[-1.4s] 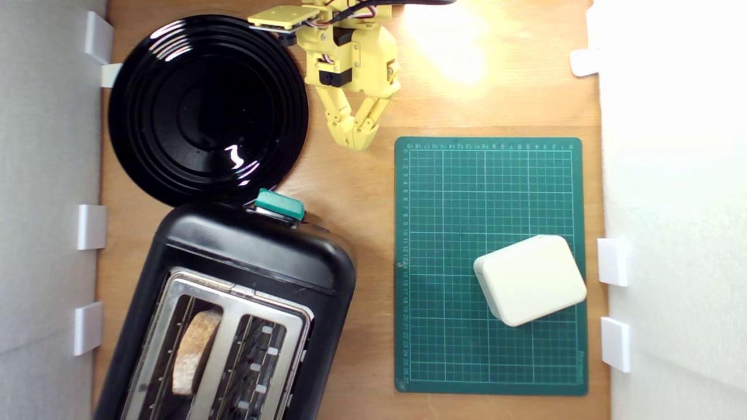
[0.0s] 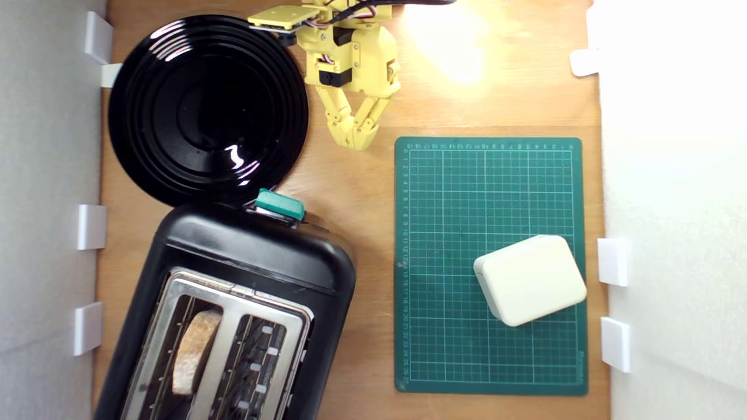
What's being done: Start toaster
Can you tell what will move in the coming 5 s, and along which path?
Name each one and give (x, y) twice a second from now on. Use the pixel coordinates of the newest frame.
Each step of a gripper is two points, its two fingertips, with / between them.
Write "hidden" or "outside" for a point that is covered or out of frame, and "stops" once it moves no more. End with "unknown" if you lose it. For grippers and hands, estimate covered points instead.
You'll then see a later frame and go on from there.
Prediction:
bread slice: (195, 352) (195, 352) (195, 352) (195, 352) (195, 352) (195, 352) (195, 352) (195, 352) (195, 352) (203, 345) (211, 337)
yellow gripper: (351, 147)/(358, 148) (351, 147)/(358, 148) (351, 147)/(358, 148) (346, 146)/(353, 147) (322, 146)/(330, 147) (305, 160)/(314, 162) (287, 187)/(296, 190) (283, 197)/(293, 201) (279, 208)/(289, 212) stops

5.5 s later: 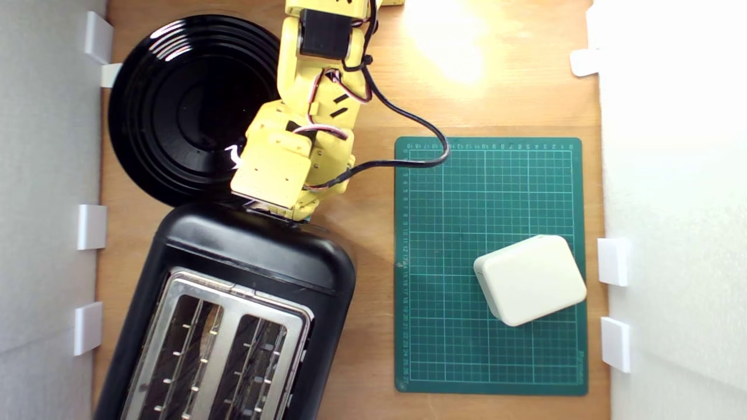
yellow gripper: (284, 216)/(293, 218) (285, 217)/(294, 219) (285, 217)/(294, 219) (285, 217)/(294, 219) (285, 216)/(294, 219) (285, 215)/(294, 218) (285, 213)/(294, 217) (276, 207)/(286, 210) (285, 184)/(294, 187) (307, 163)/(316, 165) (330, 150)/(339, 152)

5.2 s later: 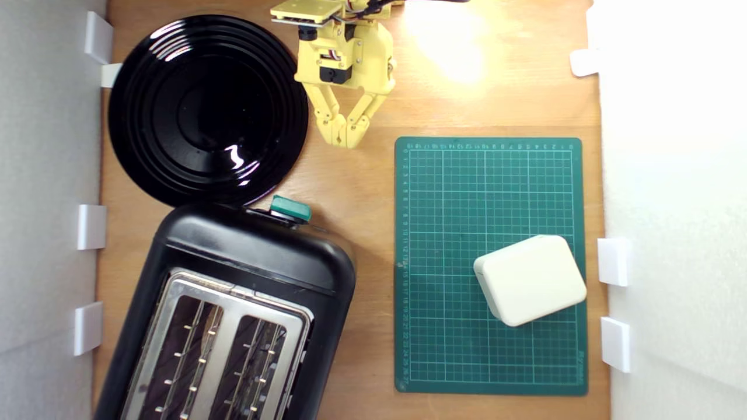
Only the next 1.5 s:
yellow gripper: (340, 145)/(348, 147) (356, 143)/(365, 146) (368, 141)/(377, 143) (372, 138)/(381, 139)

